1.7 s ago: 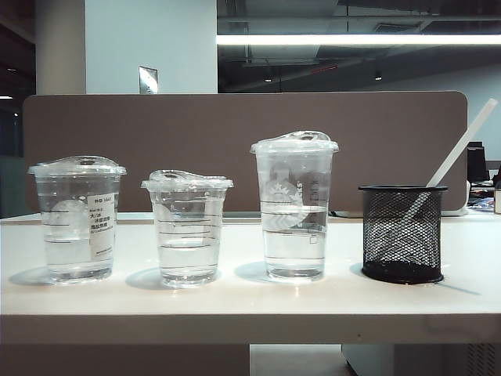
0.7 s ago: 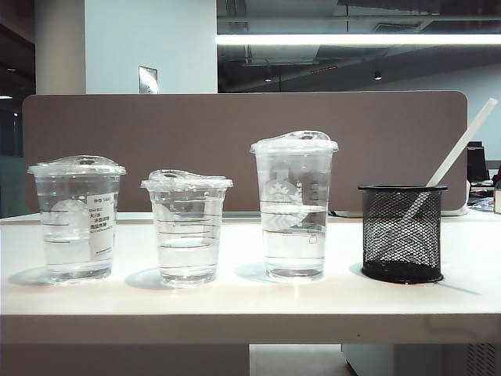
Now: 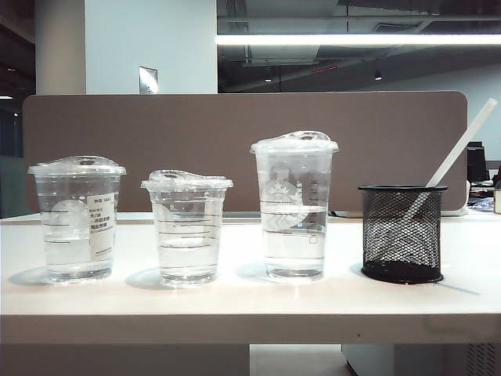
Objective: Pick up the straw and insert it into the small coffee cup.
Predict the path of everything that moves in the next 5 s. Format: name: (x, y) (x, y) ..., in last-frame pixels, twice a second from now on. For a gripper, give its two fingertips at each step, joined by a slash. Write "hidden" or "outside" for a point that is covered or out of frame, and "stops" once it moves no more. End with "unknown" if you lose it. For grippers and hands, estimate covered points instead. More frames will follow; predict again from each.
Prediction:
robot's right gripper: outside outside outside outside outside outside outside outside outside outside (452, 211)/(473, 219)

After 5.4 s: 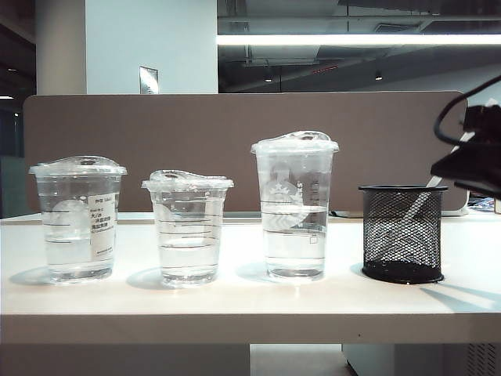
white straw: (433, 183) (433, 183) (433, 183) (425, 178) (366, 114) (339, 2) (259, 26) (211, 66) (197, 90) (180, 90) (171, 58)
small clear lidded cup: (188, 229) (188, 229) (188, 229) (188, 229) (188, 229) (188, 229) (188, 229) (186, 229) (177, 229) (161, 230) (161, 230)
black mesh pen holder: (402, 234) (402, 234) (402, 234) (390, 235) (362, 231) stops
robot's right gripper: (429, 172)/(455, 184) (435, 162)/(461, 173) (431, 144)/(450, 152) (438, 142)/(440, 144) (410, 42)/(412, 44) outside outside outside (201, 23)/(204, 25) (187, 19)/(190, 21) outside

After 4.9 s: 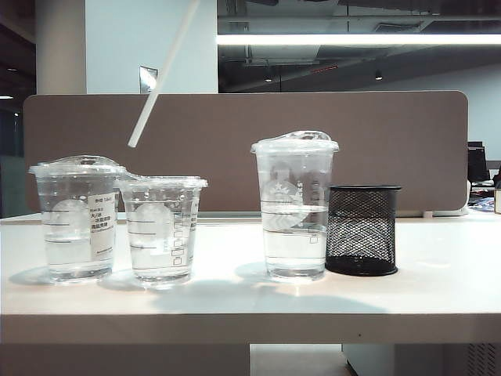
white straw: (171, 55) (164, 89) (164, 117) (171, 149) (174, 179) stops
small clear lidded cup: (161, 230) (161, 230) (164, 230) (174, 228) (182, 228) stops
robot's right gripper: outside (170, 11)/(172, 13) (165, 46)/(167, 47) (177, 76)/(180, 77) (153, 40)/(203, 62) outside outside outside outside outside outside

